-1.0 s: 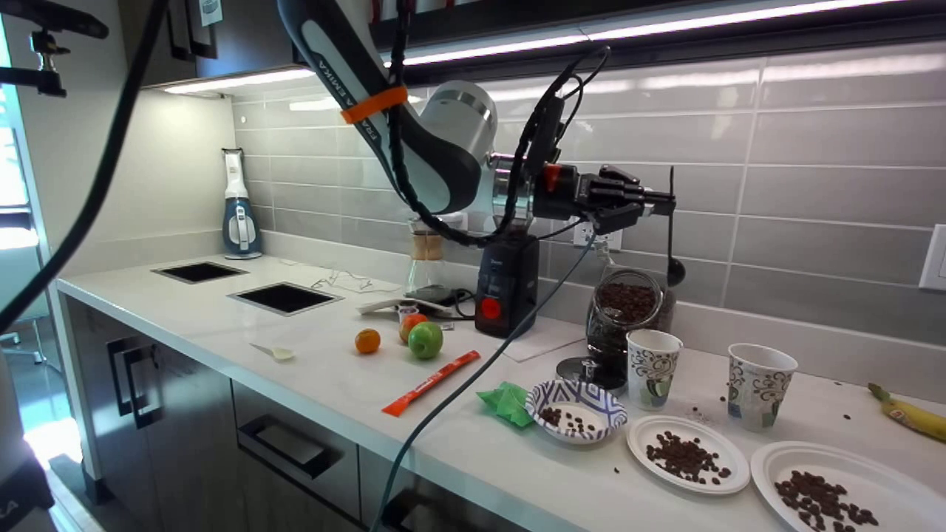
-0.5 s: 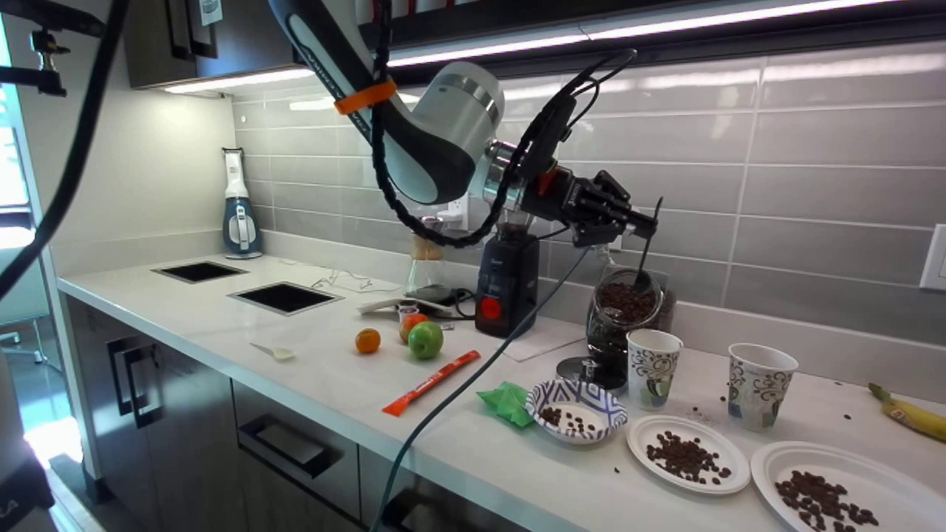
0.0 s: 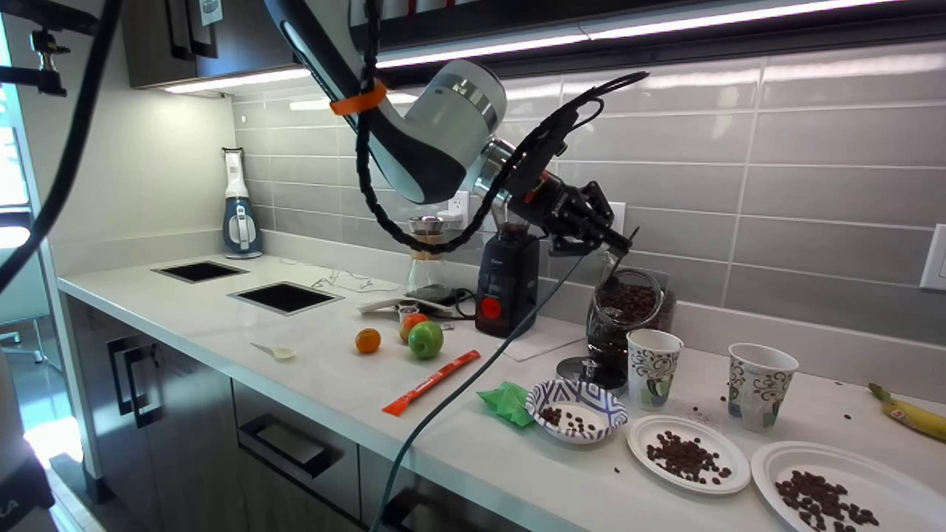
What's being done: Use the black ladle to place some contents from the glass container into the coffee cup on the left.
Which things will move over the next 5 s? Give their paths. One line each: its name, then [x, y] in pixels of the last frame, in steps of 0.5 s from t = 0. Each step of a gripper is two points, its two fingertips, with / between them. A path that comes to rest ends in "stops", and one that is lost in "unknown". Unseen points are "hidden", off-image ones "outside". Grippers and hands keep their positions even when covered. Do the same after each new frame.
black ladle: [618, 262] [597, 273] [582, 284] [568, 296] [557, 305] [570, 295] [582, 266] [558, 257] [533, 266] [509, 280] [508, 294]
gripper: [627, 247]/[625, 251] [606, 262]/[603, 266] [592, 279]/[588, 283] [573, 299]/[569, 302] [568, 306]/[564, 308] [576, 299]/[571, 301] [592, 265]/[587, 268] [567, 252]/[563, 255] [524, 268]/[520, 270] [512, 271]/[508, 273] [510, 285]/[506, 287]

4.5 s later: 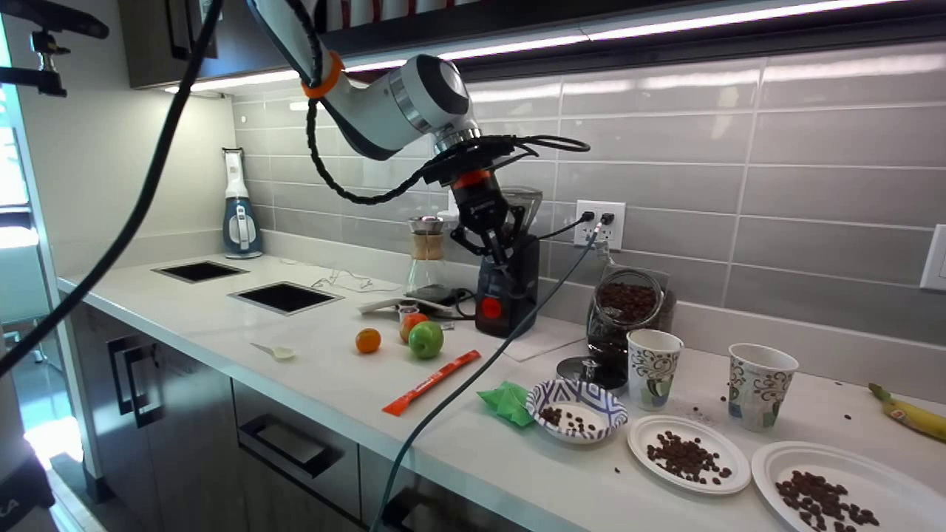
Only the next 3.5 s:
black ladle: [507, 281] [508, 295] [510, 309] [514, 329] [516, 344] [516, 354] stops
gripper: [511, 272]/[506, 274] [511, 286]/[506, 287] [512, 295]/[508, 297] [518, 311]/[514, 312] [519, 319]/[515, 320] [519, 324]/[512, 326] [533, 312]/[503, 322] [525, 292]/[483, 296]

